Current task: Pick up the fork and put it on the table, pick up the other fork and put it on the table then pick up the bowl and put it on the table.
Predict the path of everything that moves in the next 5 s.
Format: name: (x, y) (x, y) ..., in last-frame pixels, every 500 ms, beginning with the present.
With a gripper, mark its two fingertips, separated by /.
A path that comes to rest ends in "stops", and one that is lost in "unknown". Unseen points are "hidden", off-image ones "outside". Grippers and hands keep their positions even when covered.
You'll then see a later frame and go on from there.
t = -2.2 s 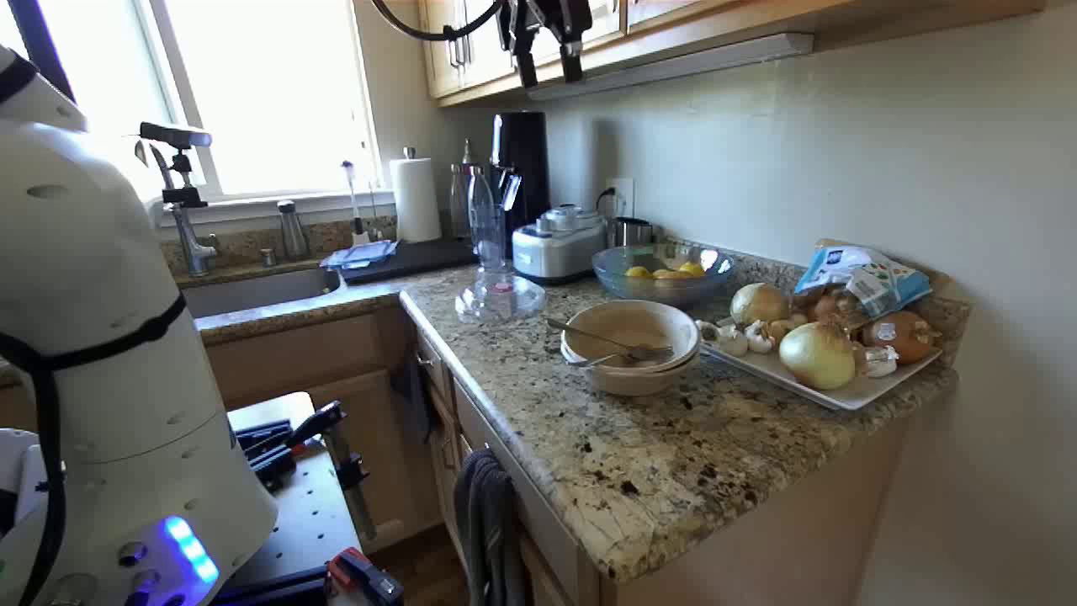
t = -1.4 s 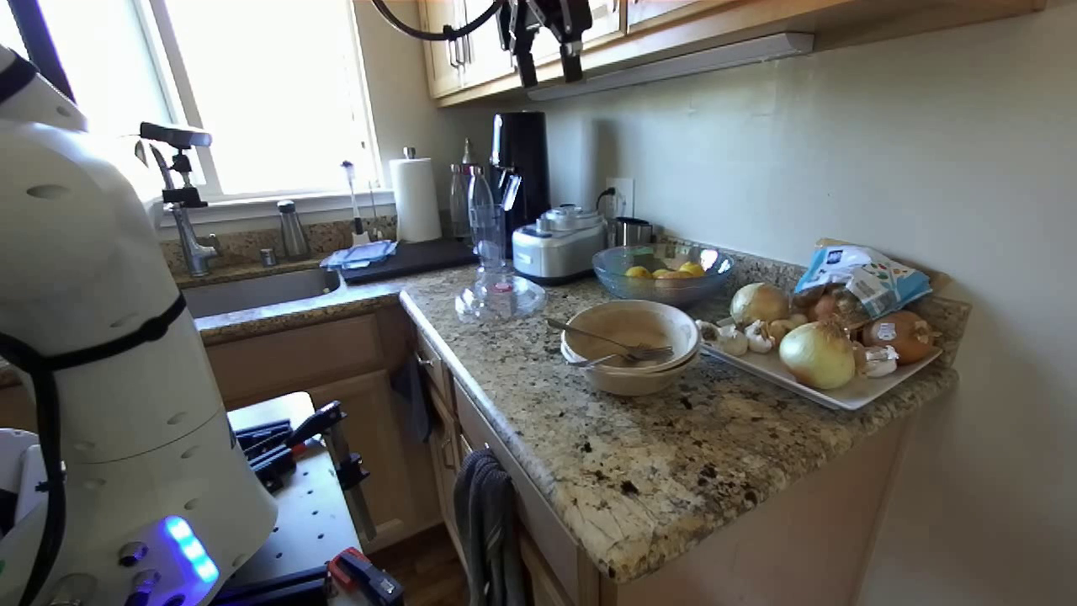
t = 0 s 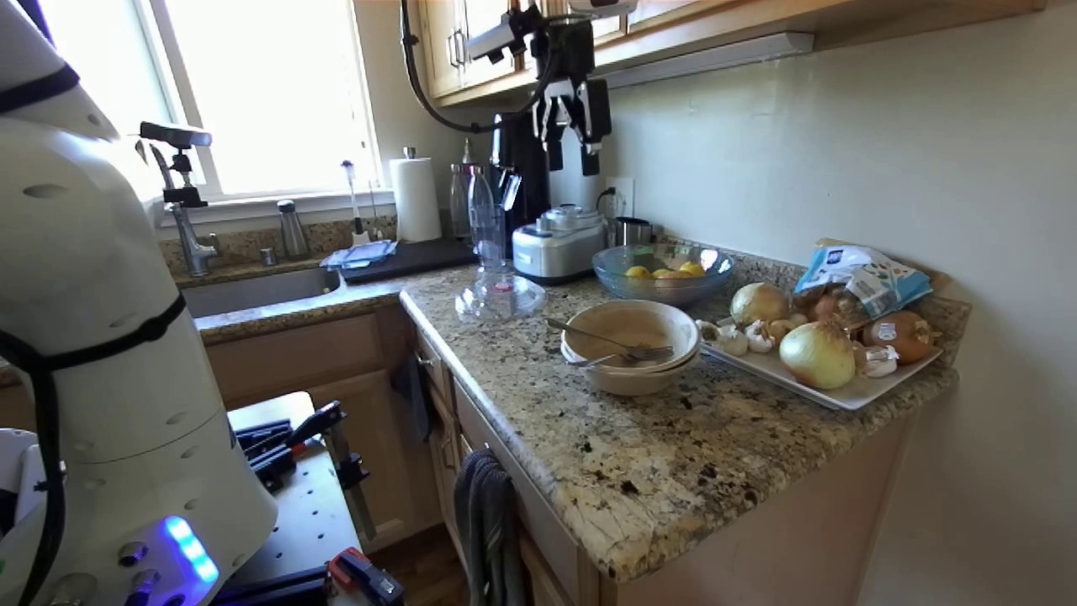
silver fork: (612, 342) (612, 342) (612, 342) (612, 342) (612, 342) (612, 342) (612, 343) (612, 343) (593, 318) (572, 291) (541, 269)
gripper: (592, 174)/(559, 171) (600, 230)/(579, 222) (596, 236)/(579, 227) (595, 277)/(591, 258) (597, 323)/(598, 301) (594, 351)/(597, 328) (596, 357)/(598, 344) (599, 350)/(599, 348) (603, 336)/(604, 334) (592, 295)/(592, 293) (543, 276)/(542, 274)

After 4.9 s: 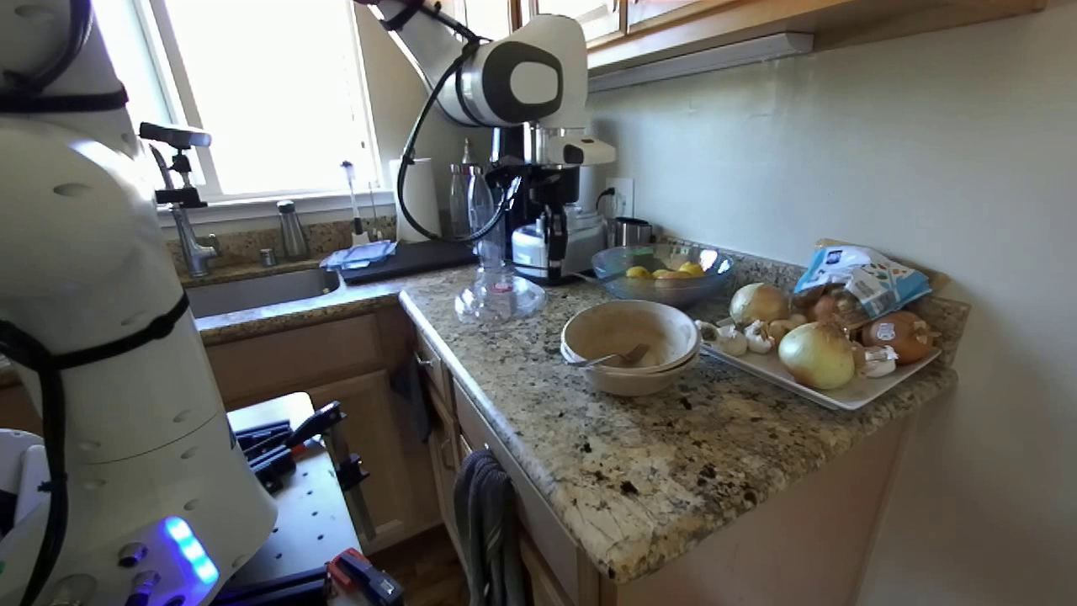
silver fork: (557, 271) (527, 277) (517, 292) (520, 303) (529, 310) (531, 319) stops
gripper: (556, 279)/(556, 277) (507, 275)/(506, 274) (509, 300)/(507, 298) (527, 312)/(525, 311) (530, 313)/(528, 312) (530, 324)/(529, 322) (533, 325)/(527, 320) (538, 307)/(520, 296) (557, 292)/(531, 282) (578, 280)/(548, 273) (583, 279)/(552, 273)

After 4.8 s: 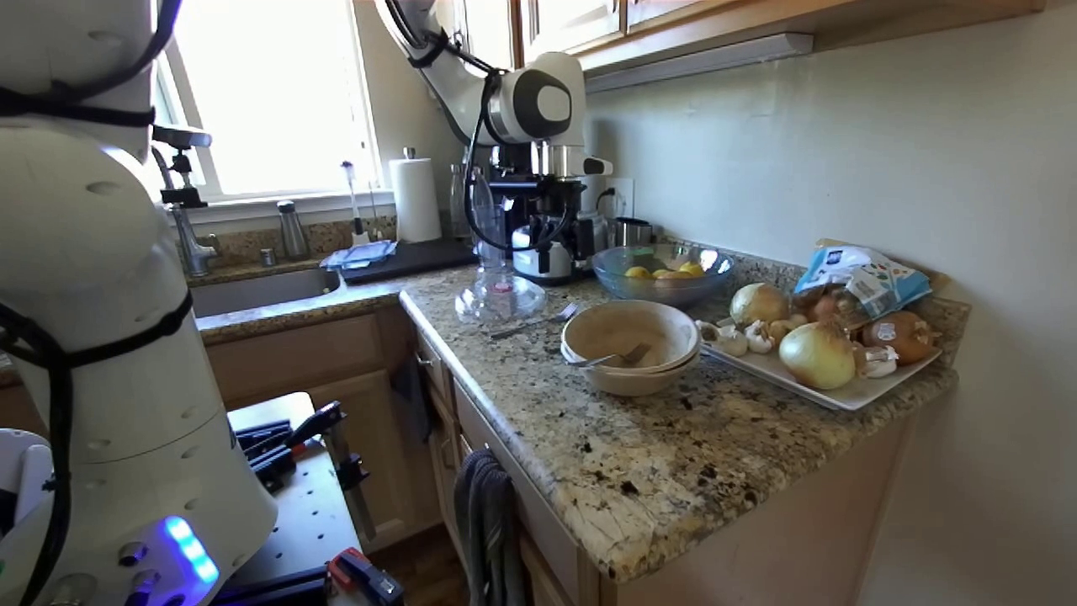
silver fork: (611, 359) (611, 359) (611, 359) (611, 359) (611, 359) (611, 359) (608, 357) (609, 351) (614, 309) (594, 264) (564, 266)
gripper: (577, 280)/(547, 272) (612, 281)/(577, 275) (648, 301)/(607, 293) (658, 329)/(614, 318) (651, 349)/(607, 333) (630, 364)/(604, 354) (615, 373)/(604, 368) (615, 365)/(611, 364) (621, 327)/(617, 325) (598, 279)/(594, 278) (568, 274)/(566, 272)

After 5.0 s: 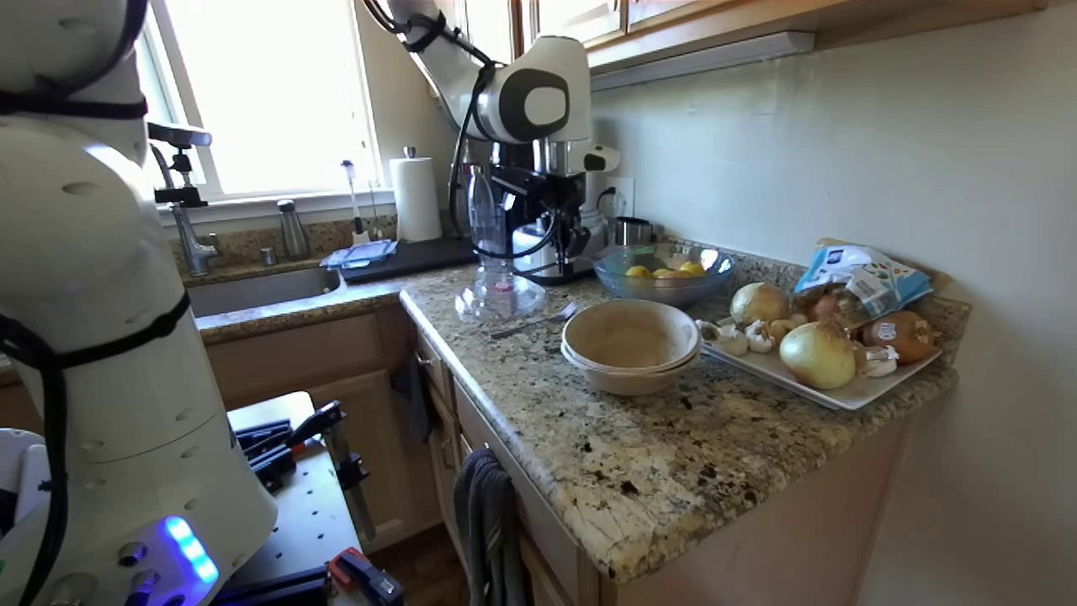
silver fork: (564, 266) (540, 290) (532, 309) (532, 316) (534, 320) stops
gripper: (568, 274)/(566, 272) (545, 300)/(543, 299) (537, 317)/(535, 315) (536, 323)/(534, 321) (539, 328)/(537, 326) (542, 328)/(534, 322) (549, 307)/(529, 295) (583, 288)/(553, 283) (612, 287)/(579, 288) (618, 305)/(585, 308) (612, 315)/(593, 316)

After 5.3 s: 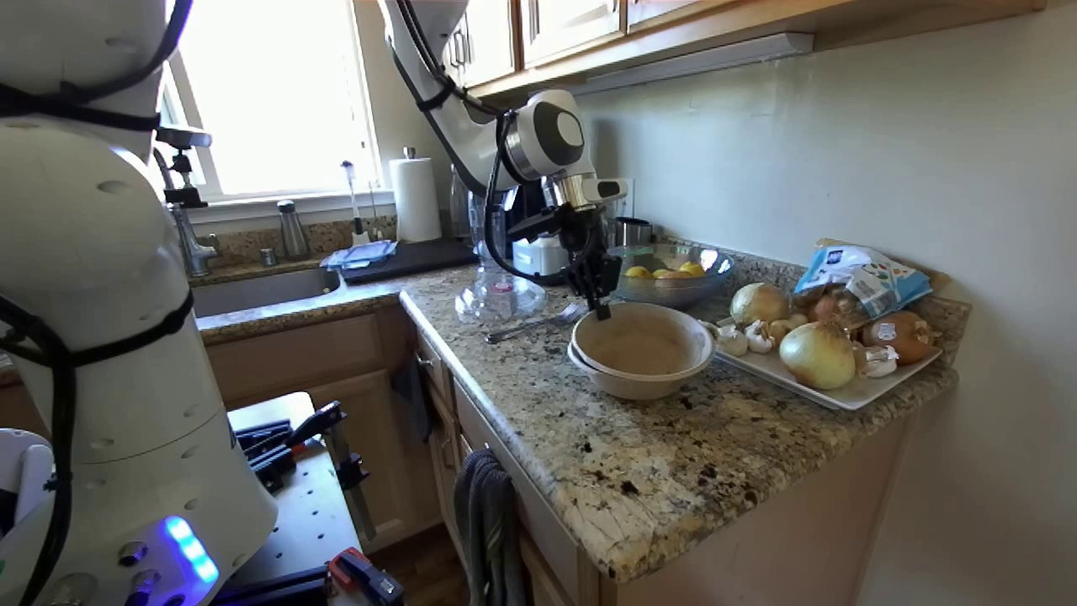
cream bowl: (641, 345) (644, 345) (655, 330) (659, 309) (631, 288) (585, 284) (561, 299) (559, 315) (563, 328) (554, 332) (551, 333)
speckled cream bowl with lemon piece: (638, 359) (641, 360) (649, 359) (655, 359) (655, 359) (655, 359) (655, 359) (666, 362) (683, 366) stops
gripper: (606, 317)/(599, 318) (604, 320)/(602, 320) (617, 308)/(614, 308) (618, 280)/(615, 281) (588, 266)/(586, 267) (543, 264)/(541, 265) (520, 275)/(518, 276) (518, 302)/(515, 303) (524, 311)/(522, 312) (515, 312)/(512, 313) (512, 317)/(508, 319)

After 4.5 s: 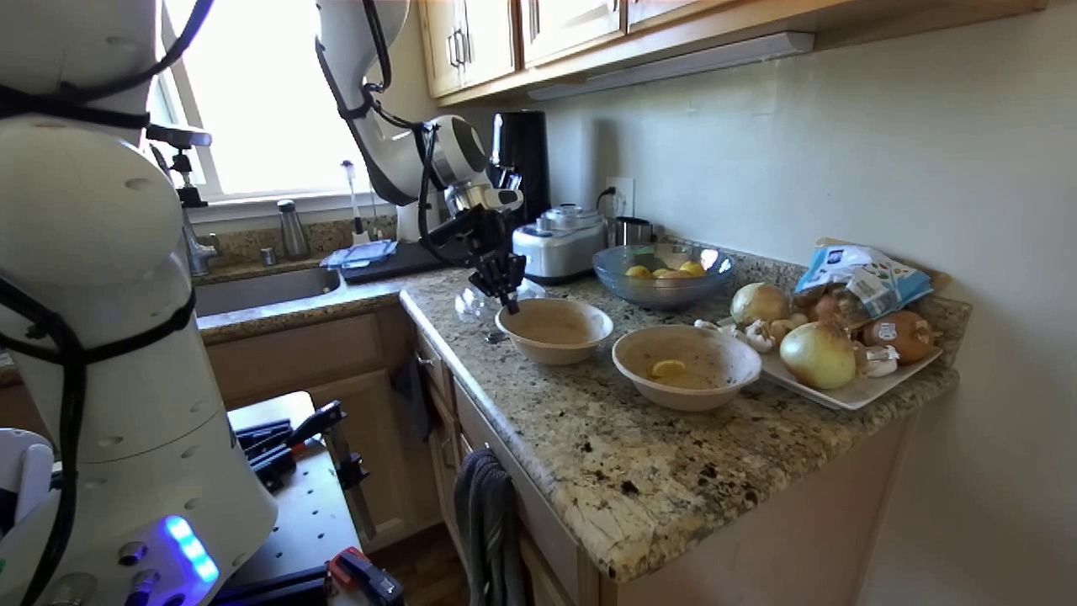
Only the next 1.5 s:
gripper: (514, 312)/(512, 313) (512, 318)/(507, 319) (519, 307)/(497, 312) (531, 273)/(497, 274)

